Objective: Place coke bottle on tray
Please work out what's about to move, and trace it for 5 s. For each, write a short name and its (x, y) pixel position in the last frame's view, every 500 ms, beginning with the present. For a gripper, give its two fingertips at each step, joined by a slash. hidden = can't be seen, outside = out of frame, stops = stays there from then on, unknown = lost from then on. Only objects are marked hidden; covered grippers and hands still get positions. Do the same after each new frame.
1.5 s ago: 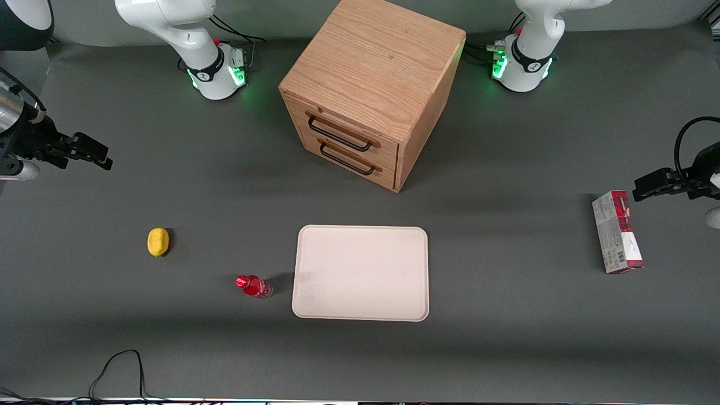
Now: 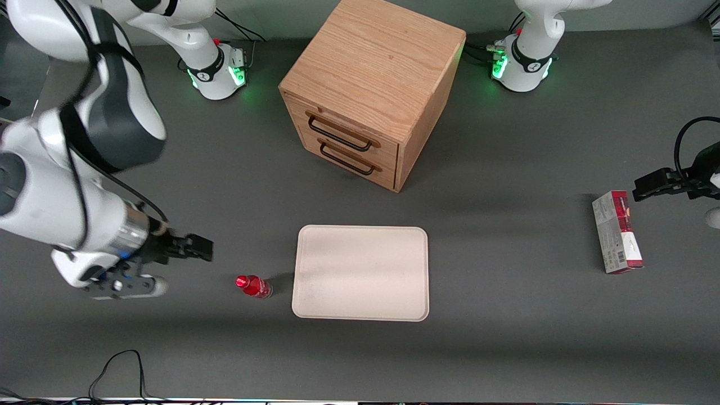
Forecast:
red coke bottle: (254, 286) (254, 286) (254, 286) (254, 286) (254, 286) (254, 286) (254, 286) (246, 291) (258, 288) (280, 288) (302, 288)
gripper: (170, 259)/(210, 257) (215, 281)/(252, 277) (220, 288)/(255, 285) (225, 289)/(259, 286) (228, 294)/(260, 292) (222, 287)/(256, 283) (236, 283)/(253, 282) (230, 286)/(242, 285) (211, 250)/(225, 250) (271, 255)/(284, 256) (287, 281)/(299, 281)

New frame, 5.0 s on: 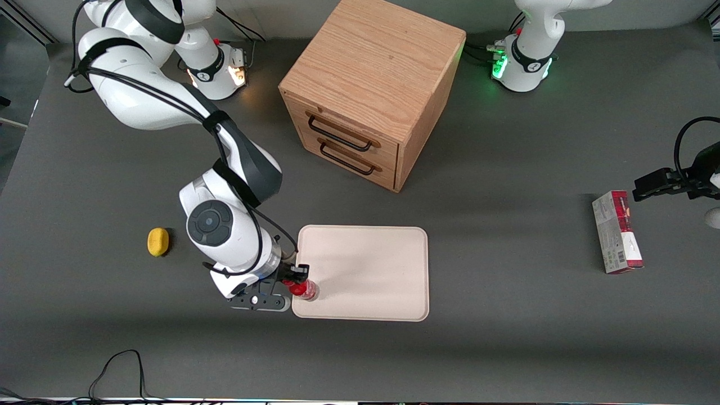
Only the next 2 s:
gripper: (287, 281)/(299, 281) (284, 285)/(300, 286) (259, 286)/(295, 288) (148, 231)/(188, 231) (87, 178)/(125, 183)

